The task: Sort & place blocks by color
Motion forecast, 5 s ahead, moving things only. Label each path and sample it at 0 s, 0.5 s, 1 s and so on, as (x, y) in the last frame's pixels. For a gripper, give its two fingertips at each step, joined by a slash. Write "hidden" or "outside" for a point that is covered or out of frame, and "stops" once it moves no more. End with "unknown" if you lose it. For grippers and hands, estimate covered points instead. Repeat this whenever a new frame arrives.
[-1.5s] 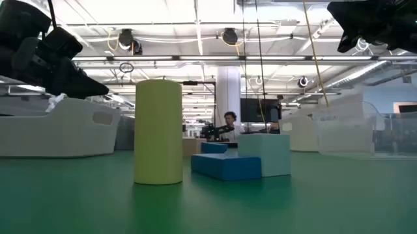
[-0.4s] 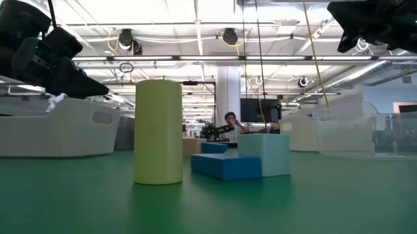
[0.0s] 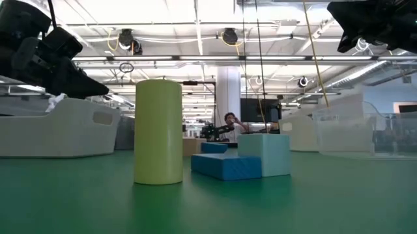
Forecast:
robot's left gripper: (108, 93)/(106, 91) (108, 93)/(106, 91) (108, 93)/(106, 91) (108, 93)/(106, 91) (108, 93)/(106, 91) (108, 93)/(106, 91) (110, 86)/(108, 85) (116, 81)/(115, 80) (117, 78)/(116, 76) stops

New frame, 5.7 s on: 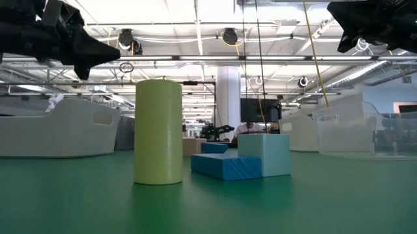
small yellow-green block: hidden hidden hidden hidden hidden hidden hidden hidden (188, 115) (159, 81) (116, 89)
robot's left gripper: (121, 56)/(121, 54) (137, 53)/(136, 52) (160, 75)/(161, 74) (184, 93)/(189, 91) (188, 120)/(196, 117) (185, 135)/(195, 133) (183, 143)/(193, 141) (184, 143)/(191, 142) (187, 113)/(193, 110) (152, 80)/(158, 79) (107, 84)/(114, 86)

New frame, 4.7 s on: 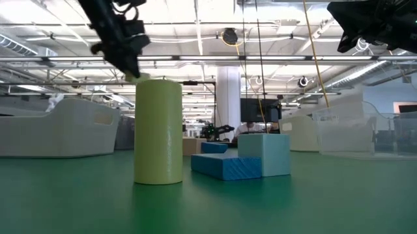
small yellow-green block: (138, 78) (102, 96) hidden hidden hidden hidden hidden hidden hidden hidden hidden
robot's left gripper: (131, 76)/(137, 77) (96, 95)/(104, 97) (92, 119)/(103, 120) (106, 111)/(118, 110) (146, 76)/(152, 69) (153, 61)/(157, 52) (154, 57)/(158, 48) (155, 54)/(159, 45) stops
robot's right gripper: (332, 13)/(332, 13) (332, 13)/(332, 13) (332, 13)/(332, 13) (332, 13)/(332, 13) (332, 13)/(332, 13) (332, 13)/(332, 13) (334, 5)/(334, 5) outside outside outside outside

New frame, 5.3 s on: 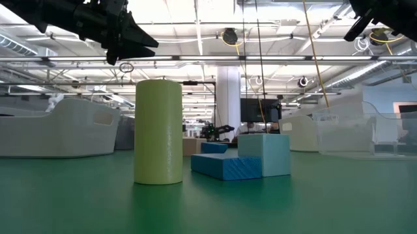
robot's left gripper: (155, 54)/(159, 45) (155, 54)/(159, 45) (155, 54)/(159, 45) (155, 56)/(158, 47) (152, 62)/(156, 53) (150, 68)/(154, 58) (149, 68)/(154, 59) (149, 68)/(154, 59) (149, 69)/(154, 60) stops
robot's right gripper: outside outside outside (225, 38)/(231, 46) (199, 77)/(208, 83) (196, 112)/(210, 118) (196, 131)/(210, 138) (204, 138)/(218, 143) (204, 140)/(217, 143) (207, 143)/(218, 143) (206, 158)/(218, 158)

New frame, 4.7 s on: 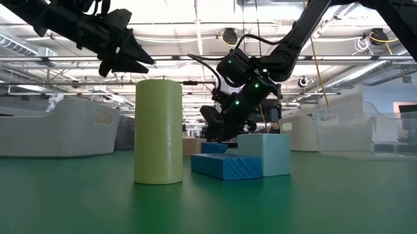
small pale teal block: hidden hidden hidden (235, 91) (272, 98) hidden hidden hidden hidden hidden hidden
robot's left gripper: (149, 71)/(154, 63) (148, 72)/(153, 64) (146, 76)/(152, 68) (146, 76)/(151, 68) (145, 76)/(151, 69) (137, 88)/(144, 81) (136, 89)/(142, 82) (142, 64)/(142, 48) (76, 34)/outside outside outside
robot's right gripper: (207, 144)/(219, 144) (207, 158)/(218, 157) (208, 154)/(213, 154) (221, 102)/(226, 103) (276, 95)/(282, 95) (311, 113)/(318, 114) (314, 118)/(325, 118) (296, 102)/(310, 106) (290, 94)/(303, 99) stops

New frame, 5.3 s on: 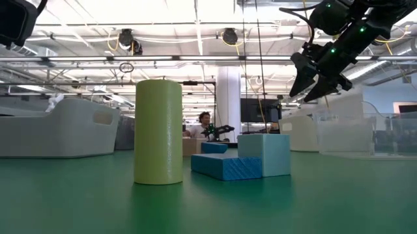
yellow-green cylinder: (158, 132) (158, 132) (158, 132) (158, 132) (158, 132) (158, 132) (158, 132) (162, 128) (191, 79) (225, 14) hidden
robot's left gripper: outside outside outside (97, 83)/(77, 77) (143, 47)/(126, 32) (175, 29)/outside (186, 87)/(163, 64) (186, 124)/(180, 113) (215, 78)/(218, 63) outside outside

